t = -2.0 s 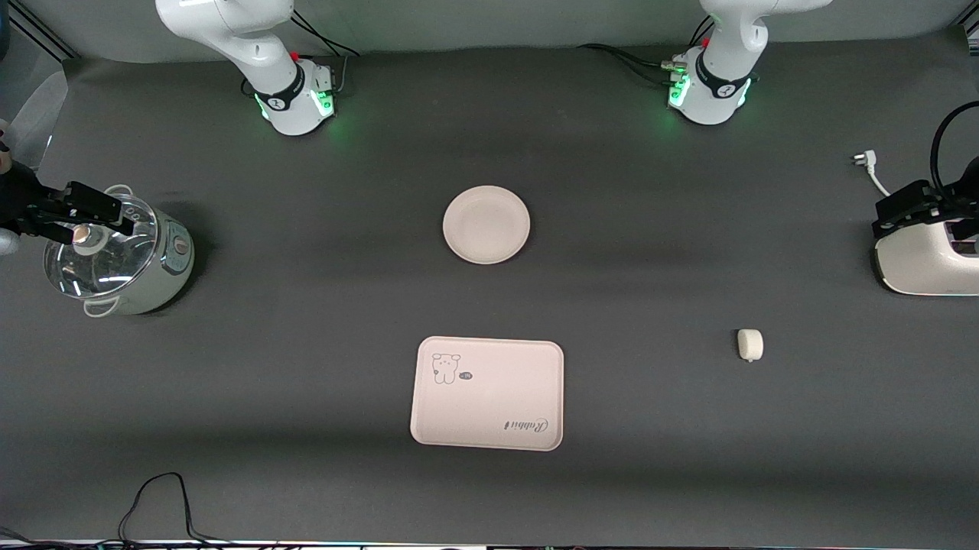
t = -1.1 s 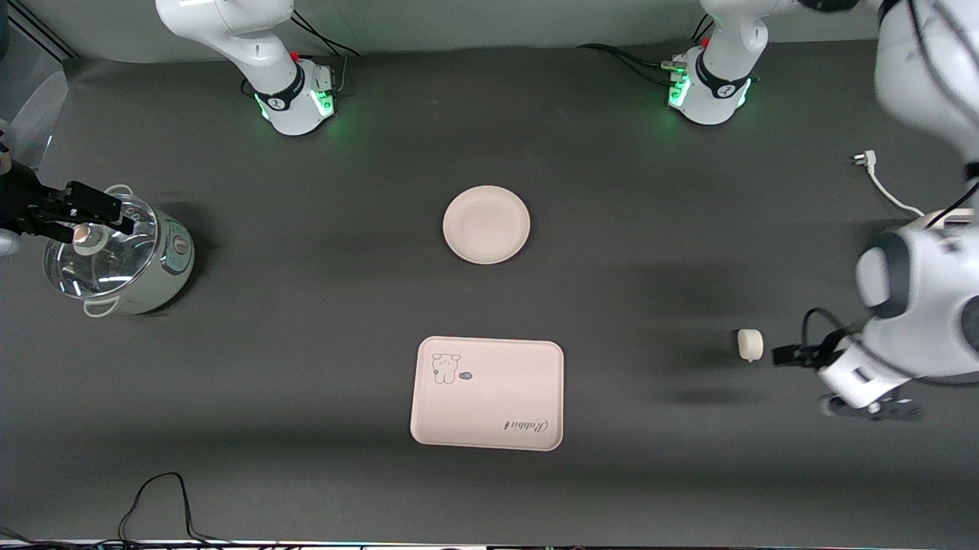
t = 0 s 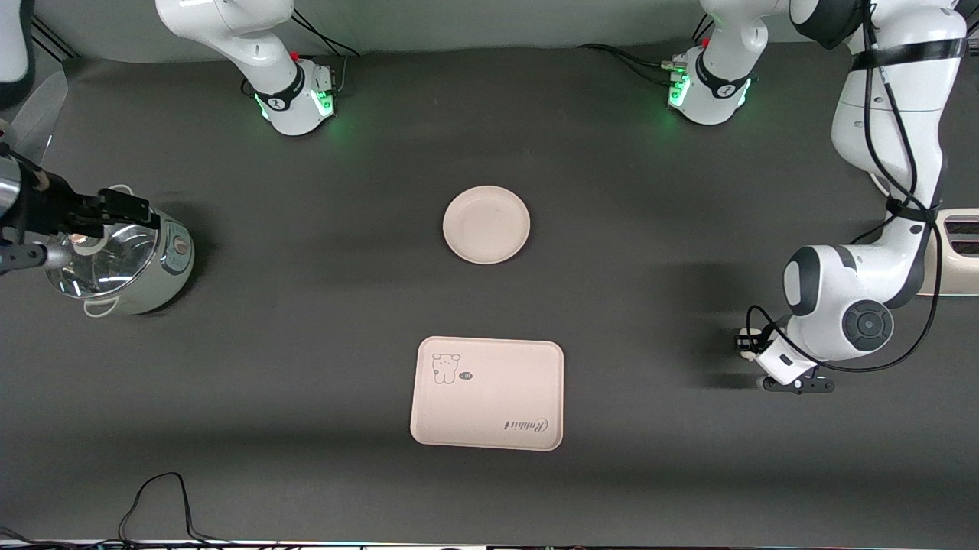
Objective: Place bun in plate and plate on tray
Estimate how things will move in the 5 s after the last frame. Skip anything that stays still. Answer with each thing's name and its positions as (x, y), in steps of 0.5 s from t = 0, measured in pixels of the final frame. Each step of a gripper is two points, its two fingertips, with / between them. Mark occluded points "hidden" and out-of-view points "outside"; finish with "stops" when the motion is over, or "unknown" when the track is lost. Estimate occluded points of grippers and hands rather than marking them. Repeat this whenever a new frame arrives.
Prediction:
small white bun: (750, 344) hidden hidden hidden hidden hidden hidden hidden (488, 232) stops
robot's left gripper: (738, 347)/(759, 347) (719, 328)/(726, 328) (547, 254)/(551, 254) (489, 229)/(492, 229) (476, 233)/(502, 230) (469, 232)/(507, 227) (467, 230)/(505, 225) (469, 240)/(507, 235) (533, 297)/(581, 290) (689, 356)/(747, 349) (794, 305)/(858, 301)
robot's right gripper: (105, 232)/(157, 224) (182, 276)/(228, 267) (221, 290)/(265, 281) (253, 290)/(291, 282) (291, 284)/(321, 275) (312, 280)/(340, 274) (340, 260)/(369, 255) (354, 251)/(382, 245) (370, 246)/(400, 240) (404, 237)/(435, 234) (425, 235)/(455, 234)

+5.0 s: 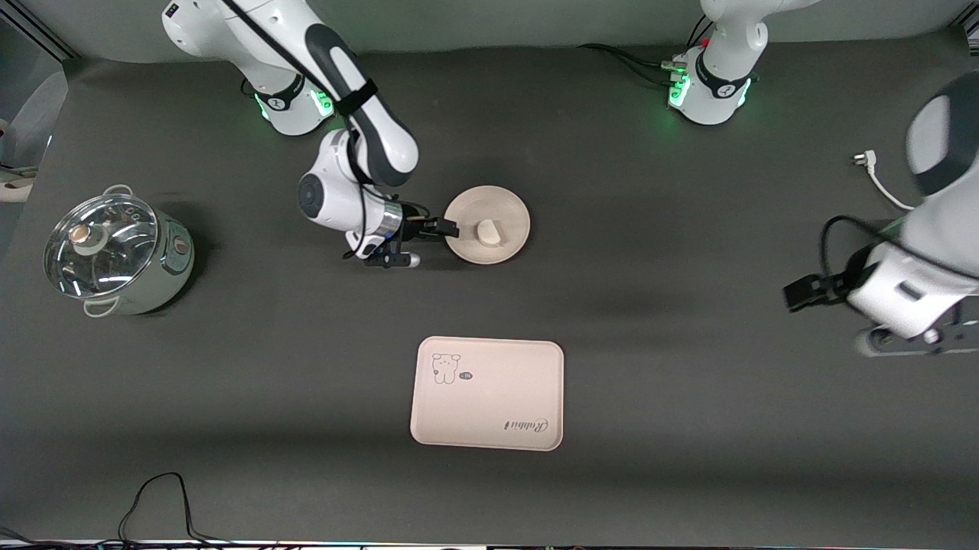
small white bun: (488, 232) (488, 232) (488, 241) (488, 261) (490, 258) (468, 260) (458, 288) (463, 323) (477, 361) (491, 400) (488, 406)
round beige plate: (486, 225) (486, 225) (489, 230) (495, 243) (490, 247) (467, 246) (458, 271) (464, 305) (479, 344) (494, 383) (493, 390)
robot's left gripper: (794, 305)/(858, 301) (804, 272)/(867, 269) (805, 268)/(866, 264) (809, 269)/(870, 266) (822, 268)/(886, 265) (819, 265)/(884, 262) (815, 252)/(880, 250) (824, 241)/(890, 238) (822, 245)/(888, 242) (819, 248)/(884, 245) (817, 250)/(882, 247)
robot's right gripper: (425, 235)/(455, 234) (433, 236)/(460, 236) (442, 237)/(457, 238) (456, 236)/(458, 236) (451, 239)/(453, 239) (424, 241)/(426, 241) (407, 255)/(409, 255) (418, 310)/(420, 311) (435, 368)/(437, 369) (454, 371)/(455, 372) (448, 374)/(455, 376)

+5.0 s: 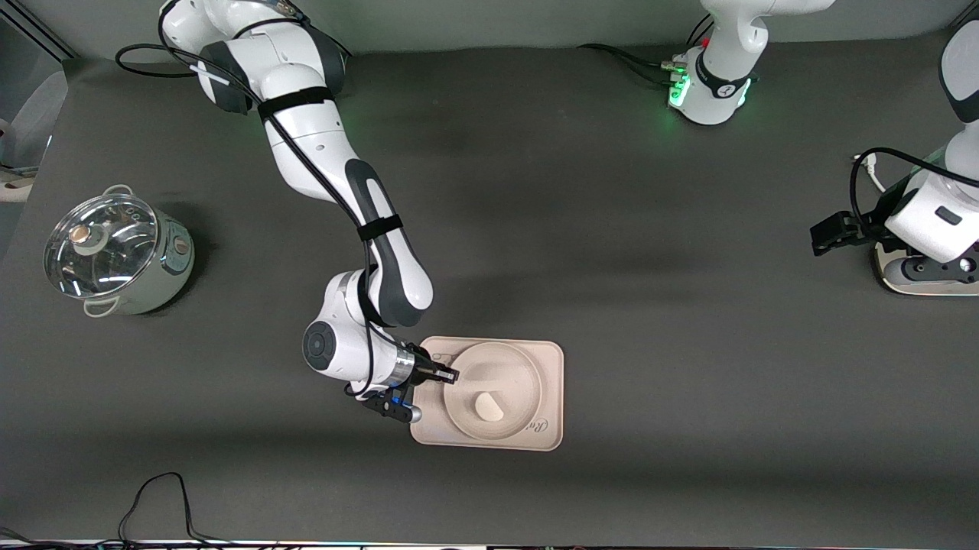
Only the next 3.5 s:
robot's right gripper: (448, 374)/(455, 376) (430, 369)/(462, 378) (337, 324)/(383, 325) (235, 261)/(286, 259) (184, 237)/(236, 236) (155, 230)/(205, 228) (129, 230)/(186, 228) (124, 230)/(181, 229)

